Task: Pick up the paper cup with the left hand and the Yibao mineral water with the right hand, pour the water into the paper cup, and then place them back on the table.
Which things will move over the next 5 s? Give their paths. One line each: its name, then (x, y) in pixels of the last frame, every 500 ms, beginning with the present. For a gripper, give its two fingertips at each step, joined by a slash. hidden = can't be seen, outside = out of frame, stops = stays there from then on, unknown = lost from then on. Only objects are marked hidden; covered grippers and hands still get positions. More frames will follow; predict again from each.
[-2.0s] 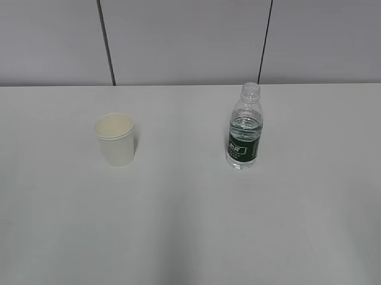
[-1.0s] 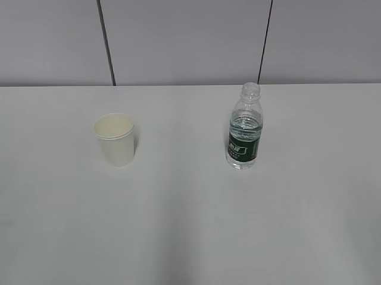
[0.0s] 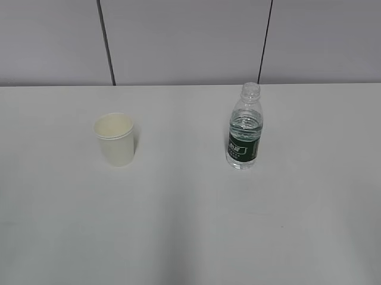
robot's left gripper: outside outside outside outside outside outside outside outside/(15, 115) (21, 127)/(40, 129) (31, 126)/(50, 128) (43, 130)/(61, 134)
robot's right gripper: outside outside outside outside outside outside outside outside outside (362, 113)/outside (329, 135)/(359, 128)

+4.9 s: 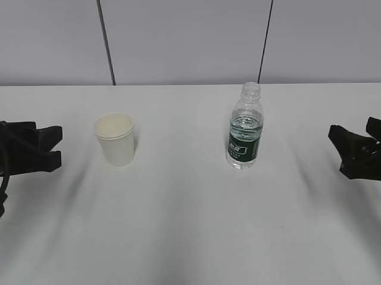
robot's left gripper: (40, 128)/(58, 132) (65, 137)/(81, 141) (84, 163)/(99, 168) (78, 172)/(106, 181) (88, 150)/(118, 158) (97, 140)/(124, 148) (105, 142)/(130, 150) (108, 138)/(129, 145) stops
robot's right gripper: (334, 133)/(365, 126) (317, 150)/(345, 143) (315, 152)/(343, 144) (313, 152)/(341, 144) (313, 152)/(341, 144) (313, 152)/(341, 144) (313, 152)/(341, 143) (313, 151)/(341, 143) (311, 153)/(339, 144) (308, 154)/(337, 144) (307, 154)/(337, 144)

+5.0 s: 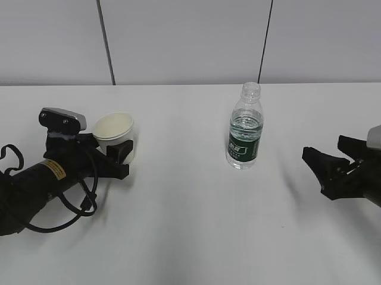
white paper cup: (115, 138) (115, 138) (115, 138) (115, 138) (115, 138) (115, 138) (115, 138) (115, 138) (115, 138) (119, 140) (125, 143)
robot's left gripper: (111, 139)/(129, 145) (111, 139)/(129, 145) (111, 139)/(129, 145) (111, 139)/(129, 145) (111, 139)/(129, 145) (111, 139)/(129, 145) (111, 139)/(129, 145) (111, 139)/(129, 145) (111, 139)/(129, 145) (112, 139)/(129, 145) (120, 142)/(137, 150)
robot's right gripper: (307, 154)/(337, 144) (300, 143)/(329, 133) (277, 151)/(301, 140) (267, 152)/(290, 142) (258, 139)/(282, 126) (241, 137)/(263, 124) (234, 137)/(255, 124) (230, 140)/(250, 127) stops

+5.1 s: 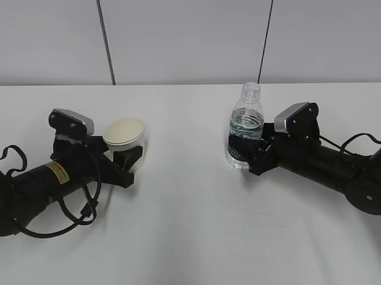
white paper cup: (126, 144) (143, 145) (160, 146) (177, 148) (181, 145) (184, 142) (186, 140) stops
clear water bottle with green label: (245, 129) (247, 125) (250, 121) (252, 118) (247, 113) (243, 107) (239, 103) (236, 101) (234, 100) stops
robot's left gripper: (122, 143)/(138, 151) (137, 150)/(152, 159) (162, 150)/(176, 160) (175, 147)/(189, 157) (180, 140)/(194, 152) (181, 141)/(194, 153) (184, 139)/(197, 152) stops
robot's right gripper: (232, 140)/(248, 129) (236, 140)/(251, 127) (236, 140)/(251, 124) (240, 130)/(254, 111) (232, 125)/(243, 103) (229, 120)/(238, 95) (231, 112)/(239, 87) (230, 111)/(235, 85) (227, 111)/(230, 85) stops

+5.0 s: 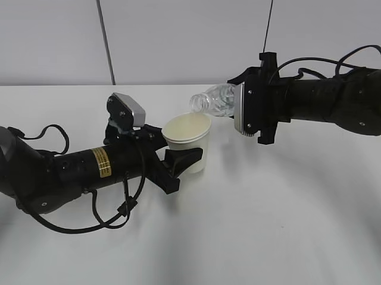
white paper cup: (188, 142) (194, 146) (193, 146) (192, 145) (193, 146) (193, 147) (194, 148) stops
clear water bottle with green label: (234, 98) (234, 98) (234, 96) (233, 92) (233, 91) (233, 91) (233, 91) stops
robot's left gripper: (184, 140)/(197, 153) (190, 144)/(203, 157) (190, 143)/(203, 156) (189, 143)/(203, 156) (189, 143)/(203, 156) (190, 144)/(203, 158) (191, 146)/(204, 160) stops
robot's right gripper: (230, 111)/(230, 85) (230, 110)/(230, 84) (231, 110)/(229, 84) (231, 102)/(229, 76) (231, 101)/(228, 75) (231, 100)/(228, 74) (232, 100)/(228, 74) (233, 98)/(229, 72) stops

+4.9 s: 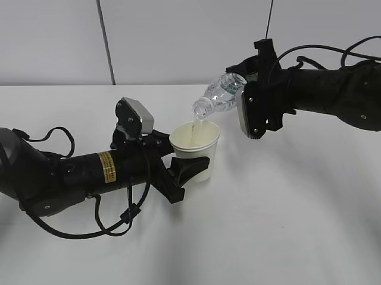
white paper cup: (195, 150) (195, 150) (195, 150) (194, 149) (192, 147) (191, 146) (181, 141) (155, 131) (130, 123) (110, 121) (95, 121)
clear water bottle with green label: (235, 89) (235, 88) (235, 88) (236, 86) (233, 82) (231, 76) (235, 73) (239, 73) (241, 77) (241, 82) (239, 80)
robot's left gripper: (192, 147)/(204, 161) (192, 147)/(204, 161) (192, 147)/(204, 161) (191, 147)/(204, 161) (189, 144)/(202, 157) (189, 144)/(202, 157) (181, 140)/(195, 153) (151, 128)/(165, 137) (128, 124)/(142, 132) (102, 117)/(118, 123) (92, 120)/(108, 126)
robot's right gripper: (234, 96)/(230, 70) (235, 95)/(230, 70) (235, 95)/(231, 69) (235, 95)/(232, 69) (231, 95)/(235, 68) (227, 92)/(240, 70) (231, 90)/(248, 72) (231, 88)/(250, 75) (231, 92)/(251, 82) stops

